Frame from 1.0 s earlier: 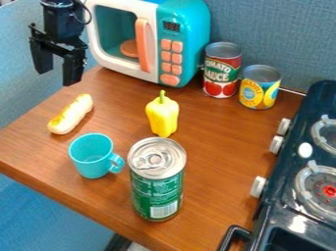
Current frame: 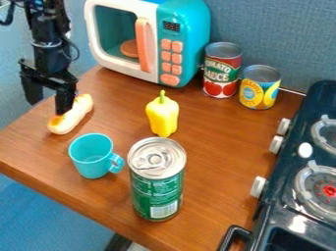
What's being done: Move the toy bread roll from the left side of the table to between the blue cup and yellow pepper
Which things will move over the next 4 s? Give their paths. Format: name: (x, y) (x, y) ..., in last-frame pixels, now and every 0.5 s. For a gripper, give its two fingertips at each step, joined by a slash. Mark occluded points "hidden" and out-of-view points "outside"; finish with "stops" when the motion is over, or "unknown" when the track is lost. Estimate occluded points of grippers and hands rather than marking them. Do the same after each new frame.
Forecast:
toy bread roll: (71, 114) (69, 112) (67, 111) (76, 101) (112, 80) (127, 105) (120, 117) (117, 120) (115, 120)
black robot gripper: (35, 103)/(63, 113) (45, 111)/(73, 121) (47, 113)/(73, 123) (60, 103)/(80, 111) (95, 82)/(114, 92) (111, 106)/(129, 116) (104, 118)/(122, 129) (100, 122)/(120, 133) (94, 123)/(118, 134)

